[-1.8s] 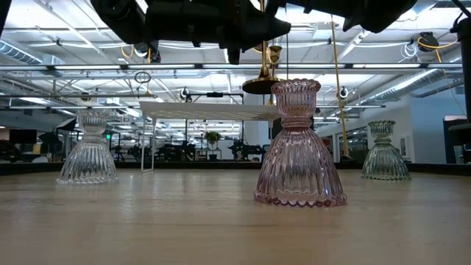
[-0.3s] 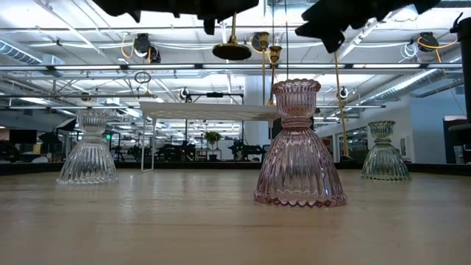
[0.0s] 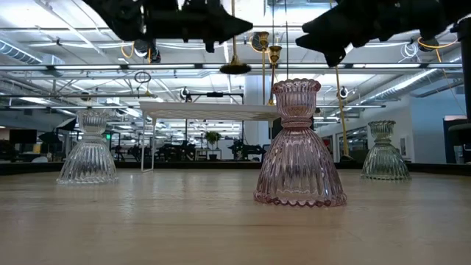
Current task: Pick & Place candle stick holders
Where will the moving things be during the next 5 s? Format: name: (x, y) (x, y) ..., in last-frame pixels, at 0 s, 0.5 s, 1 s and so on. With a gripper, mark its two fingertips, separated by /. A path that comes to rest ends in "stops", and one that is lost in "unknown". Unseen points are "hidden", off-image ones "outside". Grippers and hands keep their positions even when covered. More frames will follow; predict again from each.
tall brass candlestick: (235, 37) (240, 49) (247, 61) stops
robot's left gripper: (252, 25)/(252, 25) (255, 60)/(255, 60) (261, 76)/(261, 76) (261, 78)/(262, 77) (252, 82)/(258, 79) (229, 63)/(235, 59) (189, 43)/(190, 35) (156, 28)/(153, 20) (137, 61)/(128, 52) (133, 88)/(124, 82) (118, 115)/(100, 107)
robot's right gripper: (302, 27)/(297, 39) (322, 44)/(315, 55) (329, 47)/(321, 56) (329, 47)/(321, 56) (329, 47)/(321, 56) (329, 48)/(321, 58) (329, 47)/(321, 57) (326, 32)/(319, 40) (318, 46)/(313, 52) (307, 59)/(299, 67) (306, 57)/(299, 66)

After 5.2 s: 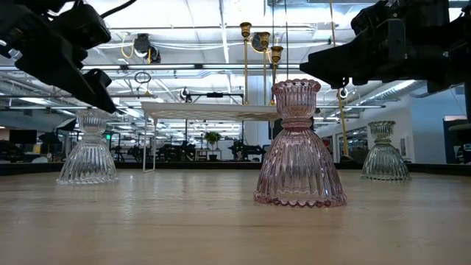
clear glass candle holder: (89, 149) (90, 149) (115, 124) (151, 85) (168, 68) (166, 87) stops
robot's left gripper: (115, 111)/(92, 100) (113, 142)/(94, 138) (119, 136)/(111, 134) (167, 66)/(167, 59) (178, 58)/(183, 55) (174, 83)/(179, 80) (169, 91)/(178, 90) (166, 92)/(176, 91) (160, 72)/(173, 70) (181, 47)/(180, 32) (219, 73)/(214, 56)

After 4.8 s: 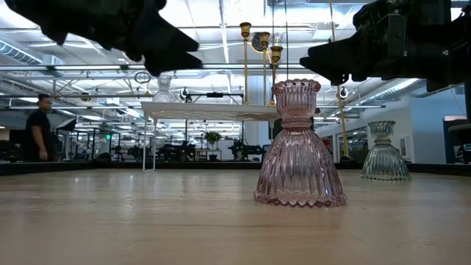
pink glass candle holder: (299, 147) (299, 147) (299, 147) (300, 136) (299, 97) (244, 69) (211, 61) (204, 76) (197, 90) (195, 91) (191, 91)
robot's left gripper: (202, 63)/(197, 48) (260, 108)/(249, 90) (324, 112)/(298, 89) (319, 114)/(309, 105) (310, 77)/(310, 70) (237, 35)/(242, 33) (223, 60)/(230, 59) (211, 75)/(219, 75) (200, 85)/(210, 86) (197, 85)/(206, 87) (189, 86)/(199, 89)

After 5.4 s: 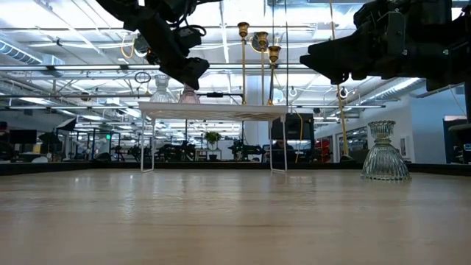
green glass candle holder: (385, 152) (385, 152) (385, 152) (385, 152) (385, 152) (385, 152) (384, 152) (384, 152) (360, 123) (301, 83) (239, 52)
robot's left gripper: (188, 83)/(198, 88) (185, 83)/(195, 89) (185, 75)/(194, 82) (181, 43)/(194, 50) (176, 16)/(188, 18) (177, 14)/(189, 16) (177, 14)/(189, 16) (177, 14)/(189, 16) (177, 14)/(189, 15) (177, 13)/(190, 15) (168, 7)/(182, 14)
robot's right gripper: (306, 49)/(299, 58) (307, 57)/(300, 65) (323, 86)/(313, 91) (343, 106)/(338, 110) (365, 127)/(357, 129) (357, 117)/(352, 118) (360, 127)/(358, 128) (370, 146)/(369, 146) (349, 117)/(349, 121) (294, 59)/(297, 65) (225, 34)/(234, 37)

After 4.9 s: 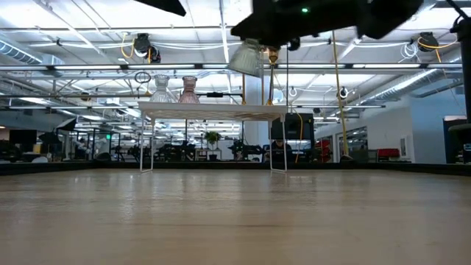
green glass candle holder: (249, 50) (225, 65) (224, 77) (228, 83) (223, 83) (222, 87) stops
robot's left gripper: (171, 10)/(185, 14) outside/(171, 8) outside/(166, 4) outside stops
robot's right gripper: (234, 34)/(242, 38) (208, 50)/(218, 51) (215, 62)/(224, 64) (216, 69)/(225, 71) (211, 69)/(219, 71) (207, 80)/(216, 82) (207, 84)/(216, 85) (204, 83)/(218, 86) (205, 83)/(219, 85) (203, 74)/(218, 76) (202, 60)/(217, 62)

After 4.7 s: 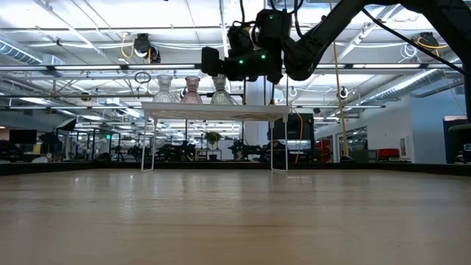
robot's left gripper: outside outside outside outside outside (98, 51)/(97, 51) (114, 56)/(114, 56) (121, 66)/(120, 66) (123, 69)/(121, 69) (123, 69)/(121, 68) (118, 65)/(116, 64)
robot's right gripper: (204, 67)/(219, 70) (201, 58)/(216, 59) (201, 50)/(218, 48) (228, 20)/(235, 20) (317, 19)/(317, 19) (353, 36)/(353, 36) (363, 38)/(363, 38) (364, 44)/(364, 44) (366, 56)/(366, 56) (370, 88)/(370, 88) (370, 87)/(370, 87)

